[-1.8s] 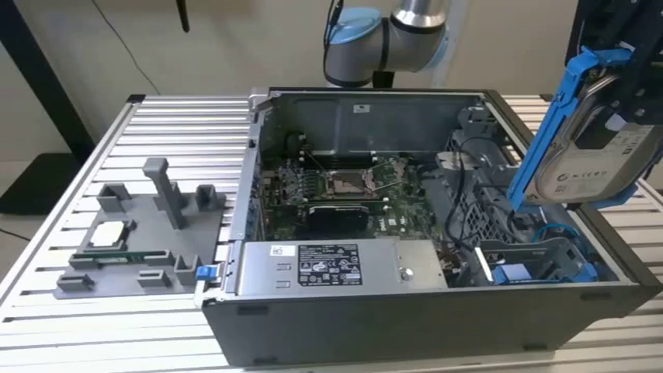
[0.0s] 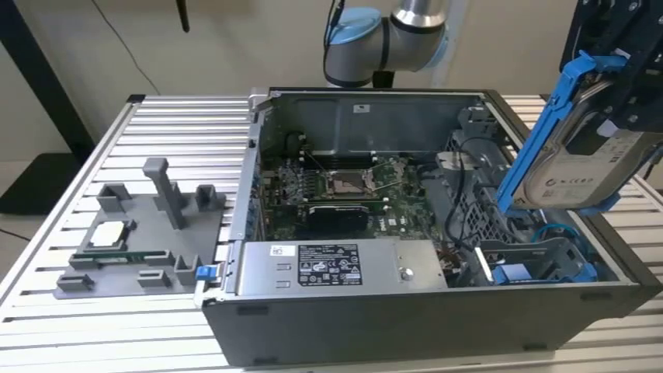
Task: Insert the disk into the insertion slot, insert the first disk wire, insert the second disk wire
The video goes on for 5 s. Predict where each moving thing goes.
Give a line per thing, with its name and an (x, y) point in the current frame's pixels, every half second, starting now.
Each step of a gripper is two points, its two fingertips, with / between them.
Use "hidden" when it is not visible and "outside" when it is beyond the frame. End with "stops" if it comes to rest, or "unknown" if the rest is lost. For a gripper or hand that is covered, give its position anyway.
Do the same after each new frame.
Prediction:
hard disk in blue caddy: (585, 141) (584, 144) (583, 148) (582, 149) (581, 152) (579, 154) (578, 155) (578, 155) (575, 161) (573, 166) (571, 169)
gripper: (569, 144)/(569, 144) (569, 149)/(569, 149) (569, 150)/(569, 150) (569, 150)/(569, 150) (567, 154)/(567, 154) (565, 157)/(565, 157) (564, 157)/(564, 157) (564, 158)/(564, 158) (563, 161)/(563, 161) (560, 167)/(560, 167) (559, 170)/(559, 170)

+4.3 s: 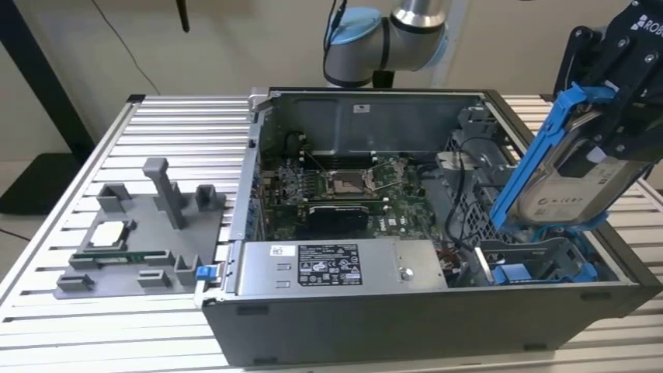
hard disk in blue caddy: (574, 164) (572, 168) (571, 171) (571, 171) (571, 171) (570, 173) (570, 173) (568, 175) (567, 176) (567, 178) (565, 182)
gripper: (561, 165)/(561, 165) (560, 169)/(560, 169) (558, 172)/(558, 172) (558, 172)/(558, 172) (558, 173)/(558, 173) (557, 174)/(557, 174) (556, 175)/(556, 175) (555, 176)/(555, 176) (554, 178)/(554, 178) stops

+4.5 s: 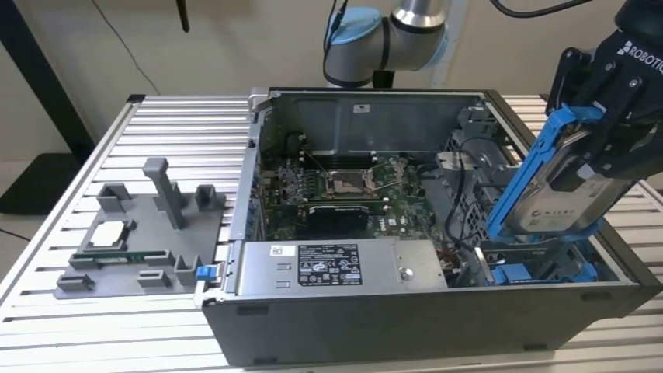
hard disk in blue caddy: (567, 178) (565, 182) (563, 186) (562, 190) (560, 195) (558, 199) (557, 204) stops
gripper: (554, 179)/(554, 179) (552, 182)/(552, 182) (549, 187)/(549, 187) (547, 191)/(547, 191) (548, 195)/(548, 195) (547, 199)/(547, 199) (546, 203)/(546, 203) (544, 208)/(544, 208) (540, 212)/(540, 212) (540, 210)/(540, 210) (549, 197)/(549, 197)

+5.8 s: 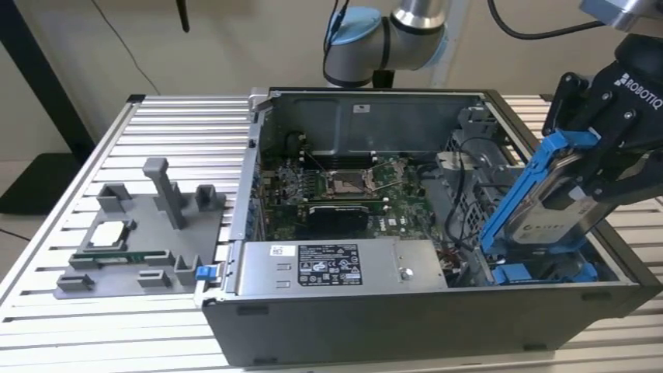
hard disk in blue caddy: (557, 197) (557, 201) (557, 205) (557, 209) (554, 216) (551, 221) (550, 223) (550, 223) (550, 223) (550, 224) (546, 236)
gripper: (546, 196)/(546, 196) (548, 200)/(548, 200) (549, 204)/(549, 204) (547, 208)/(547, 208) (544, 213)/(544, 213) (540, 219)/(540, 219) (538, 221)/(538, 221) (538, 221)/(538, 221) (538, 221)/(538, 221) (534, 207)/(550, 232) (526, 183)/(570, 249)

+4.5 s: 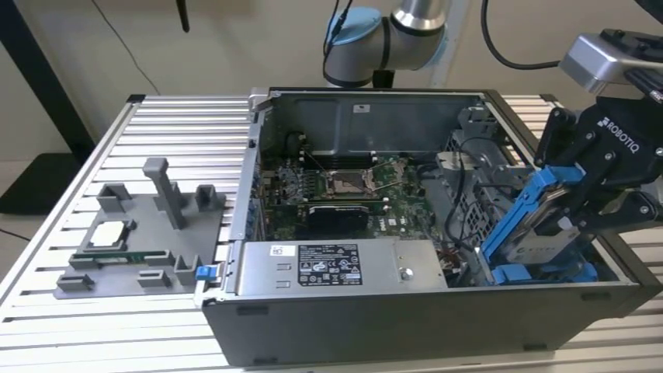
hard disk in blue caddy: (550, 224) (546, 236) (544, 241) (544, 241) (542, 239) (539, 237) stops
gripper: (534, 207)/(550, 232) (526, 183)/(570, 249) (526, 183)/(570, 249) (526, 183)/(570, 249) (537, 220)/(537, 220) (535, 218)/(535, 218) (533, 215)/(533, 215) stops

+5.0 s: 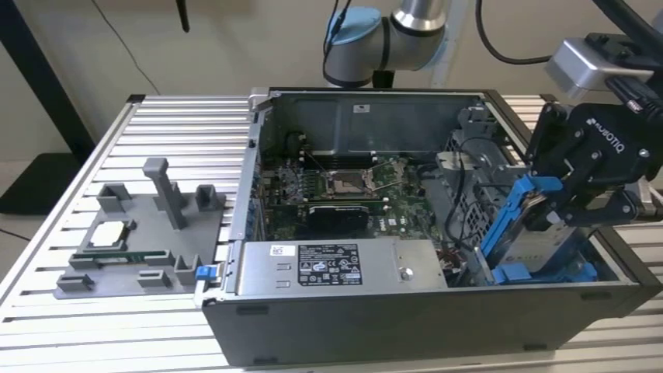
hard disk in blue caddy: (536, 233) (516, 269) (509, 284) stops
gripper: (529, 214)/(529, 214) (522, 171)/(562, 238) (524, 168)/(565, 236) (527, 165)/(567, 231) (523, 158)/(561, 221) (517, 153)/(554, 213) (518, 152)/(555, 211) (522, 153)/(559, 212) (521, 153)/(559, 212) (522, 155)/(559, 214) (515, 156)/(551, 215)

